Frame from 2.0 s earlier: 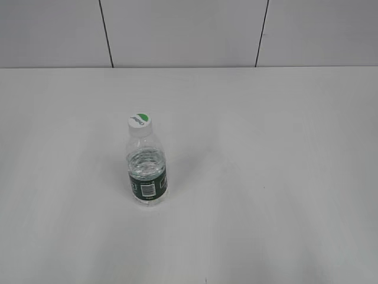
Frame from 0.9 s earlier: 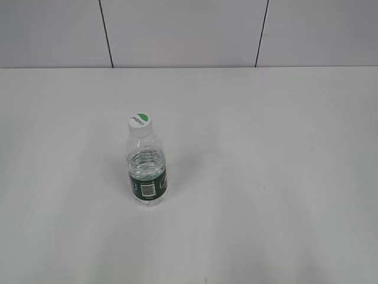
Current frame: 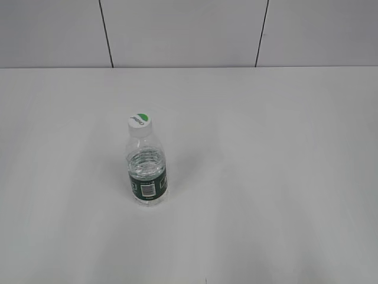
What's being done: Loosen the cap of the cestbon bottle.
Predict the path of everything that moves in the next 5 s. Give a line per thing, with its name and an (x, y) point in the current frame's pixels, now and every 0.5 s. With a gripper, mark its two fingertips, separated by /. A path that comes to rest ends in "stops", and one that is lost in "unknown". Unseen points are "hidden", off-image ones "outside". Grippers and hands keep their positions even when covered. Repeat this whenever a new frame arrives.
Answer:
robot's left gripper: outside outside outside outside outside outside outside/(29, 99) (68, 115)/(88, 134) (102, 139)/(112, 165) (108, 150)/(115, 176) (108, 153)/(115, 181)

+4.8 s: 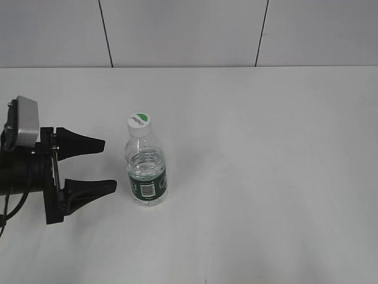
clear water bottle with green label: (146, 163) (146, 163) (146, 163) (146, 163) (146, 163) (146, 157) (146, 151) (177, 120) (210, 99) (241, 129) (237, 155)
white and green bottle cap: (140, 124) (140, 124) (140, 124) (140, 124) (140, 124) (139, 118) (138, 112) (174, 81) (210, 59) (246, 88) (243, 115)
robot's left gripper: (108, 152)/(115, 180) (117, 156)/(123, 184) (130, 159)/(135, 188) (153, 167)/(156, 195) (156, 171)/(158, 190) (156, 171)/(158, 190) (156, 162)/(159, 181) (168, 138)/(172, 156) (216, 108)/(222, 127) (244, 139)/(249, 159) (241, 167)/(246, 186)

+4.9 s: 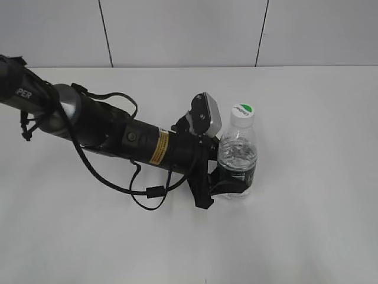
robot's right gripper: outside outside outside outside (365, 93)/outside (272, 88)/(300, 83) (243, 105)/(270, 101) (234, 117)/(261, 114) (233, 121)/(259, 118) (233, 125)/(256, 122) (236, 126)/(252, 121)

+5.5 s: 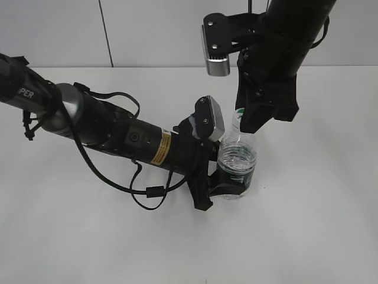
robot's right gripper: (248, 129)/(242, 115) (250, 129)/(240, 114) (242, 127)/(233, 108) (239, 103)/(241, 84) (230, 89)/(257, 90) (227, 104)/(253, 104) (234, 113)/(260, 113) (232, 118)/(257, 118) (232, 121)/(252, 121) (236, 124)/(247, 115) (240, 126)/(241, 113)

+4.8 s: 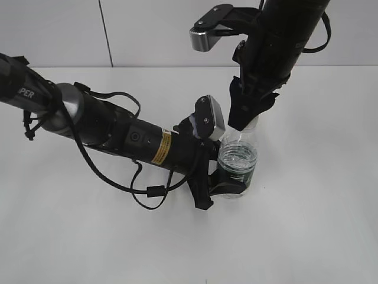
robot's right gripper: (239, 126)/(243, 114) (243, 127)/(238, 112) (246, 127)/(236, 113) (247, 119)/(234, 93) (236, 97)/(258, 85) (236, 93)/(265, 92) (230, 111)/(258, 110) (231, 118)/(257, 116) (234, 118)/(252, 116) (245, 123)/(238, 109) (244, 124)/(232, 109)

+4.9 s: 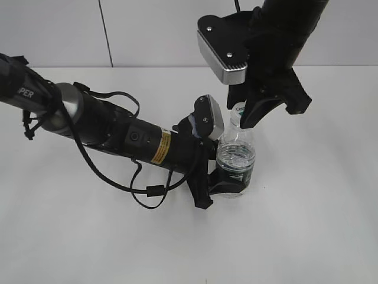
clear water bottle with green label: (236, 154) (236, 154) (236, 154) (236, 154) (236, 154) (236, 154) (236, 154) (232, 144) (229, 135) stops
white and green bottle cap: (243, 113) (244, 104) (264, 79) (297, 63) (349, 59) (352, 96) (330, 150) (315, 164) (308, 166) (301, 174) (298, 177)
robot's left gripper: (237, 166)/(241, 186) (237, 166)/(241, 186) (237, 166)/(241, 186) (237, 166)/(241, 186) (237, 166)/(241, 186) (237, 166)/(241, 186) (237, 166)/(241, 186) (236, 157)/(242, 176) (228, 146)/(237, 162) (228, 146)/(237, 162) (223, 144)/(234, 165)
robot's right gripper: (244, 124)/(232, 109) (245, 115)/(233, 100) (258, 93)/(246, 77) (285, 76)/(286, 59) (332, 61)/(346, 52) (347, 97)/(365, 93) (321, 157)/(338, 156) (301, 165)/(317, 166) (299, 161)/(315, 162) (293, 174)/(316, 174) (289, 174)/(319, 174)

